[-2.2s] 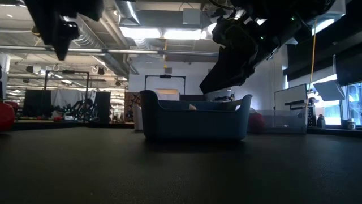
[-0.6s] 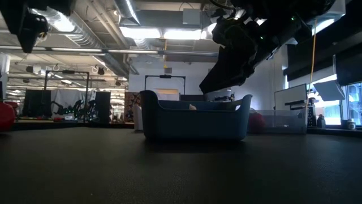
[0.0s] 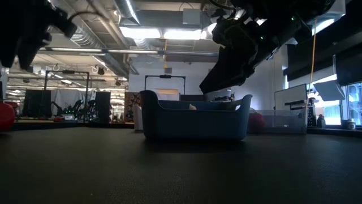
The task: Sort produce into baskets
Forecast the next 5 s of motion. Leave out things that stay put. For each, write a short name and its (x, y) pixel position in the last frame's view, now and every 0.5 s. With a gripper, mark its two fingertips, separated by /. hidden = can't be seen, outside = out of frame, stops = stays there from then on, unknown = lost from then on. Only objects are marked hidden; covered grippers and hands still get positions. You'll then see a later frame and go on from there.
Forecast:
red tomato: (0, 117) (0, 117) (0, 117) (15, 109) (31, 101) (46, 93) (105, 52) (153, 32) (201, 45) (258, 45) (292, 76)
left gripper: (25, 70)/(7, 67) (14, 90)/(0, 92) (6, 103)/(0, 105) (14, 106)/(15, 101) (22, 110)/(29, 97) (29, 113)/(44, 93) (95, 48)/(107, 41) (141, 33)/(152, 27) (191, 44)/(197, 35) (249, 49)/(254, 37) (287, 82)/(287, 71)
right gripper: (200, 86)/(204, 93) (199, 86)/(203, 93) (199, 86)/(203, 92) (202, 82)/(206, 89) (205, 79)/(209, 86) (209, 76)/(212, 83) (238, 45)/(236, 56) (279, 44)/(283, 46) (299, 48)/(302, 52) (309, 64)/(312, 67) (310, 68)/(313, 71)

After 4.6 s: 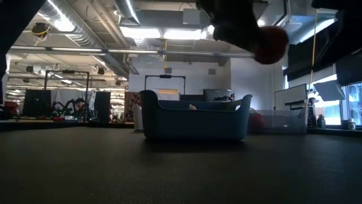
red tomato: (270, 45) (298, 84) (292, 100) (293, 101) (289, 109) (287, 115) (285, 123) (281, 124) stops
left gripper: (260, 50)/(266, 37) (294, 91)/(292, 79) (289, 105)/(285, 94) (290, 106)/(286, 95) (291, 104)/(283, 100) (290, 104)/(281, 102) (290, 105)/(278, 105) (287, 105)/(274, 104) (235, 63)/(240, 56) (213, 55)/(215, 43) (197, 53)/(198, 37)
right gripper: (311, 67)/(314, 70) (310, 68)/(313, 71) (301, 69)/(304, 73) (290, 76)/(295, 81) (309, 111)/(312, 115) (300, 107)/(304, 110) (289, 99)/(294, 101) (292, 104)/(296, 107) (290, 99)/(294, 103) (282, 94)/(286, 98) (268, 93)/(273, 96)

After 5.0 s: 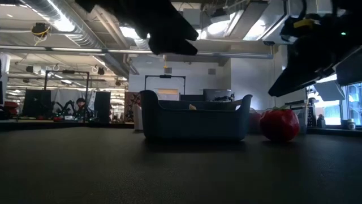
red tomato: (279, 125) (279, 125) (282, 125) (287, 121) (278, 101) (270, 81) (266, 91) (263, 110) (262, 119) (263, 123) (263, 124)
left gripper: (197, 53)/(198, 37) (199, 49)/(200, 30) (199, 49)/(200, 30) (199, 49)/(200, 30) (199, 49)/(200, 30) (199, 49)/(200, 30) (198, 51)/(199, 32) (198, 52)/(198, 34) (197, 53)/(197, 35) (197, 53)/(197, 35) (193, 50)/(193, 30)
right gripper: (268, 93)/(273, 96) (264, 105)/(269, 108) (266, 125)/(270, 122) (273, 122)/(279, 119) (266, 101)/(278, 97) (259, 80)/(277, 76) (255, 90)/(275, 86) (252, 108)/(273, 104) (251, 116)/(271, 114) (248, 113)/(265, 112) (238, 84)/(248, 94)

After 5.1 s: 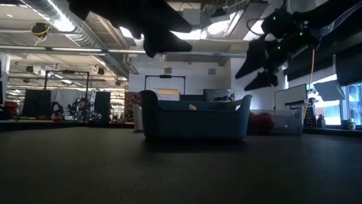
left gripper: (192, 49)/(192, 29) (133, 65)/(133, 52) (75, 81)/(73, 75) (21, 99)/(19, 94) (2, 108)/(2, 102) (0, 116)/(0, 108) (0, 122)/(0, 114) (0, 124)/(0, 116) (0, 128)/(0, 121) (35, 112)/(36, 107) (94, 82)/(95, 77)
right gripper: (235, 78)/(244, 90) (240, 72)/(244, 85) (245, 66)/(243, 81) (244, 80)/(243, 91) (242, 84)/(242, 93) stops

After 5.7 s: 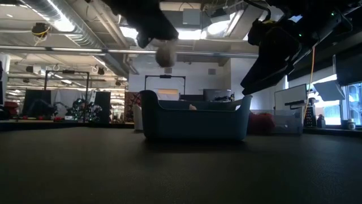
left gripper: (176, 40)/(178, 35) (181, 67)/(181, 62) (186, 94)/(185, 90) (187, 106)/(186, 102) (182, 97)/(185, 92) (145, 61)/(137, 58) (94, 38)/(102, 25) (93, 45)/(101, 29) (47, 57)/(43, 45) outside outside

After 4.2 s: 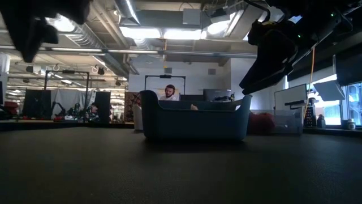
white garlic bulb: hidden hidden hidden hidden hidden hidden hidden hidden hidden (108, 58) (153, 63)
left gripper: (28, 62)/(20, 51) outside outside outside outside outside outside outside outside (93, 44)/(103, 34) (141, 53)/(145, 47)

